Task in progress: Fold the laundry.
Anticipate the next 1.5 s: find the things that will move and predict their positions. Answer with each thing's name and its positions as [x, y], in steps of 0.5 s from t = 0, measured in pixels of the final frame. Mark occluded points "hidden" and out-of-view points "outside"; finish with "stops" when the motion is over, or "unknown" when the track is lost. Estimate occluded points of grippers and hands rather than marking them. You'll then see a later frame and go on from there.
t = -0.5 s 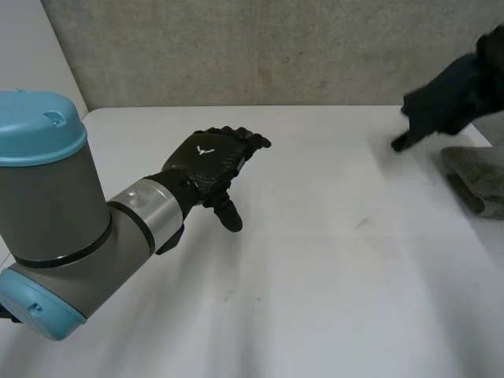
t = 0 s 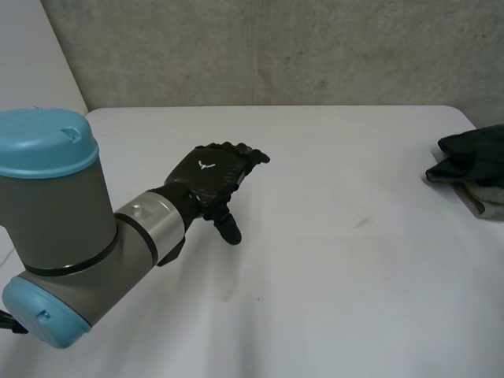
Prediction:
dark green cloth: [474, 158] [478, 161] [483, 163] [485, 162]

